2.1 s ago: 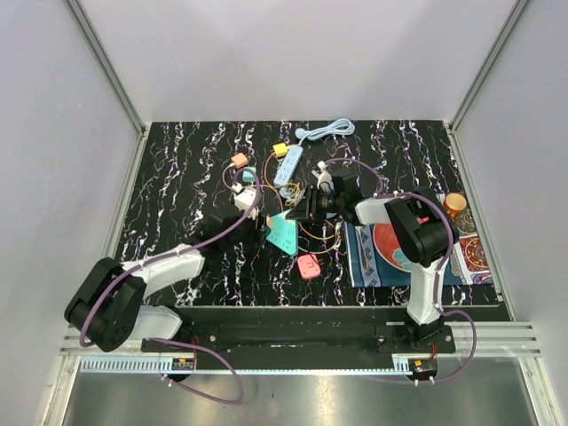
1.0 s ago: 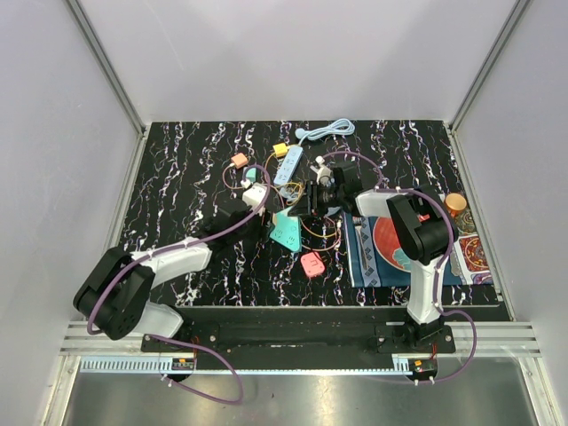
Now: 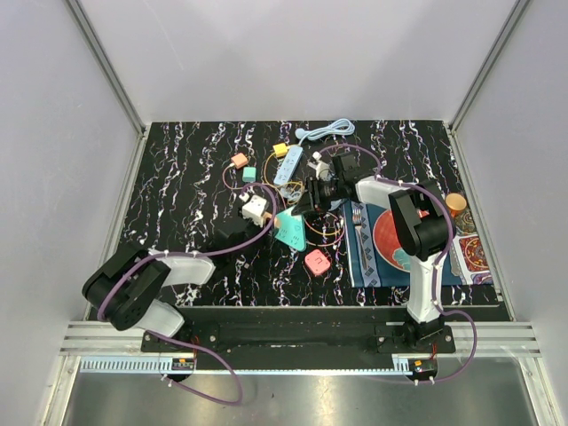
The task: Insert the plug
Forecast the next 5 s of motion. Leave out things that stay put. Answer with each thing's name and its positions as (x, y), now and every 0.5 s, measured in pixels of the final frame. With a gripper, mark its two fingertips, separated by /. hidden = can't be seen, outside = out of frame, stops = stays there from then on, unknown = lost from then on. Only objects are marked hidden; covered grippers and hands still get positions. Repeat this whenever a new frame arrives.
teal triangular power strip: (291, 229) (289, 237) (288, 241) (288, 243) (288, 243) (293, 242) (295, 239) (296, 239) (293, 240) (286, 244) (282, 245)
orange cube adapter: (272, 222) (268, 229) (265, 229) (266, 232) hidden hidden hidden hidden hidden (260, 233) (255, 235)
robot's left gripper: (264, 222)/(278, 229) (257, 229)/(281, 241) (253, 230)/(277, 238) (253, 239)/(274, 245) (257, 243)/(273, 250) (261, 240)/(277, 246) (263, 238)/(279, 245) (262, 239)/(279, 244) (257, 239)/(277, 245) (227, 227)/(258, 229) (229, 238)/(259, 243)
robot's right gripper: (293, 214)/(298, 215) (289, 224)/(294, 224) (289, 226)/(294, 227) (290, 227)/(294, 228) (290, 227)/(295, 228) (293, 223)/(298, 224) (294, 221)/(299, 221) (294, 220)/(298, 221) (293, 221)/(297, 221) (289, 227)/(294, 228) (282, 229)/(287, 230)

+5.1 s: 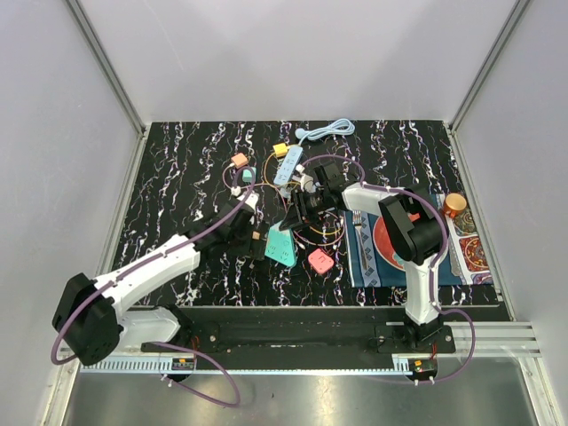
robot's left gripper: (234, 243)/(263, 250) (245, 245)/(264, 251) (250, 247)/(267, 254) (251, 244)/(268, 251) (251, 245)/(268, 251) (250, 244)/(267, 251) (248, 237)/(273, 244) (237, 238)/(266, 244) (236, 244)/(261, 249) (246, 244)/(264, 249) (252, 243)/(270, 248)

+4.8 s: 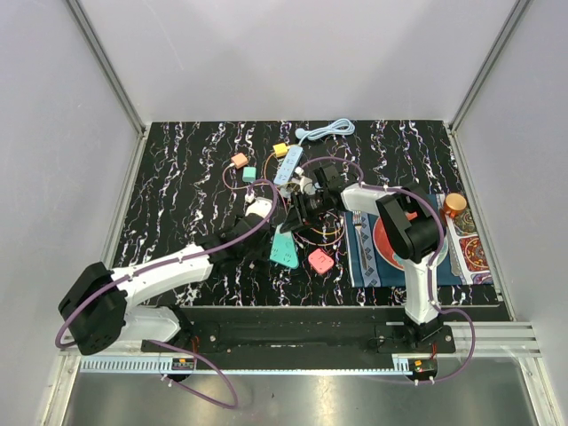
teal triangular power strip: (283, 248) (287, 247) (290, 247) (297, 242) (297, 242) (292, 243) (282, 243) (272, 243) (265, 243) stops
orange cube adapter: hidden hidden hidden hidden hidden (267, 249) (258, 245) (249, 242) (243, 240) stops
robot's left gripper: (251, 243)/(269, 248) (255, 242)/(272, 248) (258, 240)/(275, 246) (266, 238)/(284, 243) (264, 242)/(282, 246) (256, 245)/(279, 252) (237, 213)/(268, 220) (205, 195)/(238, 201) (187, 198)/(221, 203) stops
robot's right gripper: (282, 232)/(287, 232) (285, 231)/(290, 232) (284, 229)/(293, 230) (287, 220)/(303, 220) (296, 206)/(315, 203) (303, 224)/(321, 223) (297, 235)/(310, 233) (272, 236)/(279, 232) (305, 239)/(319, 232) (321, 268)/(339, 261) (319, 269)/(339, 261)

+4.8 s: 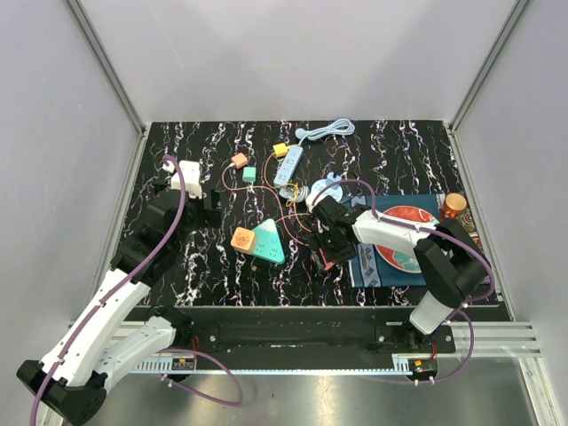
pink square plug adapter: (325, 258) (323, 258) (320, 258) (309, 249) (293, 236) (295, 237) (296, 236) (295, 235) (300, 242) (310, 255) (312, 261)
robot's right gripper: (319, 269)/(338, 262) (318, 266)/(338, 258) (316, 269)/(334, 261) (321, 270)/(324, 269) (304, 256)/(316, 250) (300, 248)/(311, 228) (295, 240)/(299, 217) (294, 246)/(296, 224) (298, 247)/(302, 228) (313, 264)/(321, 247) (310, 272)/(320, 252)

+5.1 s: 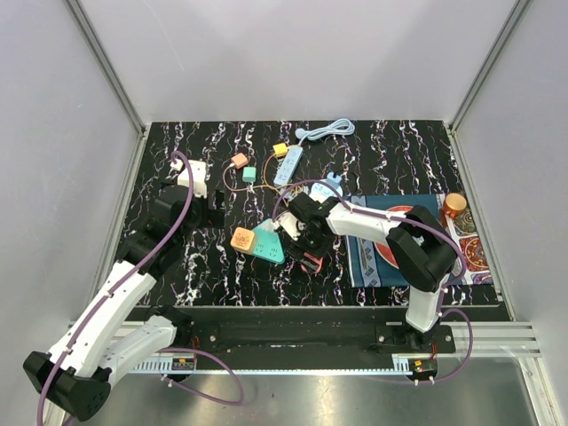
pink square plug adapter: (311, 262) (301, 249) (295, 241) (294, 238) (287, 234) (274, 226) (267, 220) (269, 217) (271, 216) (275, 219) (276, 219)
robot's left gripper: (188, 200)/(222, 205) (206, 207)/(237, 211) (262, 225)/(283, 229) (285, 233)/(295, 233) (292, 232)/(293, 232) (264, 222)/(265, 221) (260, 217)/(260, 217) (260, 216)/(262, 215) (268, 223)/(269, 223) (272, 226)/(273, 227) (274, 227)/(274, 227)
robot's right gripper: (311, 271)/(320, 253) (304, 258)/(315, 240) (296, 248)/(306, 230) (295, 249)/(305, 230) (291, 250)/(304, 230) (273, 235)/(290, 222) (267, 223)/(272, 220) (269, 218)/(270, 218) (270, 216)/(271, 216) (268, 214)/(270, 212) (266, 219)/(268, 218)

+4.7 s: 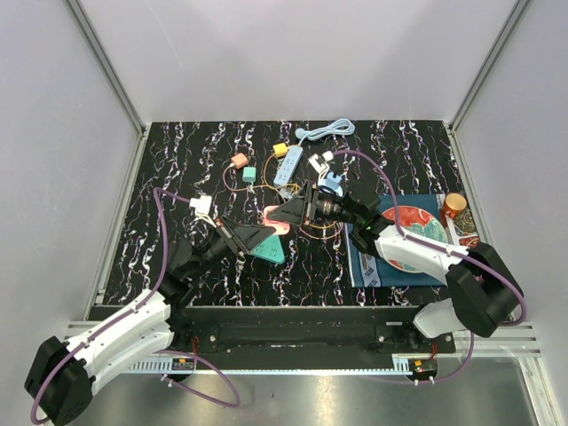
pink square plug adapter: (276, 219) (277, 219) (287, 215) (297, 211) hidden hidden hidden hidden hidden hidden hidden
robot's left gripper: (273, 227)/(273, 227) (274, 227)/(275, 227) (257, 222)/(265, 224) (200, 208)/(221, 208) (167, 219)/(200, 213) (154, 219)/(188, 211) stops
robot's right gripper: (268, 215)/(269, 213) (267, 220)/(267, 220) (272, 209)/(274, 207) (289, 218)/(293, 215) (282, 246)/(285, 242) (277, 247)/(279, 243) (275, 248)/(277, 243) (274, 248)/(276, 244) (271, 254)/(272, 249) stops

